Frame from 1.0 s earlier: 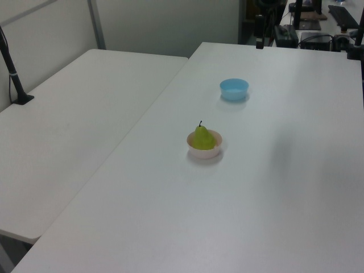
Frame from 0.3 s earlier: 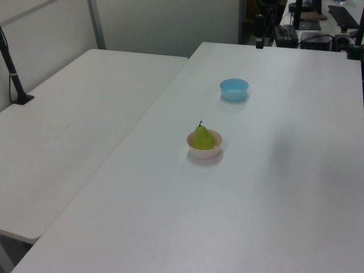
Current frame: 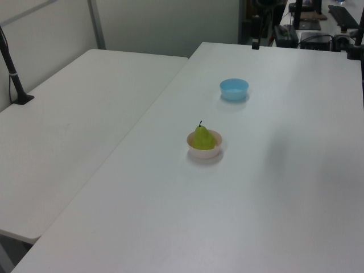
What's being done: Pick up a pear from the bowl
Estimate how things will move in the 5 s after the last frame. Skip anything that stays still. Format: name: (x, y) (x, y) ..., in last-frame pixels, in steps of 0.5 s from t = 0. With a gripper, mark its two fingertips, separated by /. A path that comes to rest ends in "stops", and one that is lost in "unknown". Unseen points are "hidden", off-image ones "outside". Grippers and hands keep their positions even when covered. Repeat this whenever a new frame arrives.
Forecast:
green pear: (203, 140) (203, 140) (203, 140) (203, 140) (203, 140) (203, 140) (203, 140) (203, 140) (203, 135) (207, 112) (213, 95)
gripper: (264, 39)/(256, 49) (248, 57)/(242, 69) (233, 82)/(228, 96) (220, 107)/(214, 122) (214, 121)/(208, 136) (209, 127)/(204, 142) (207, 133)/(202, 147) (206, 137)/(202, 149) (205, 134)/(201, 146) (210, 110)/(206, 121) (216, 95)/(211, 105)

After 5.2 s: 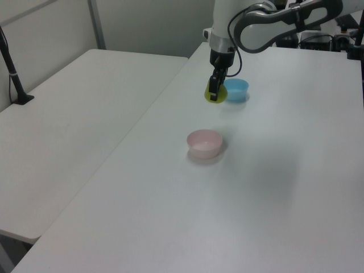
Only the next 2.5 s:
green pear: (216, 91) (220, 93) (219, 105) (218, 110) stops
gripper: (219, 90)/(214, 100) (226, 92)/(220, 101) (222, 105)/(217, 114) (222, 107)/(216, 118) (223, 95)/(215, 108) (239, 65)/(232, 77)

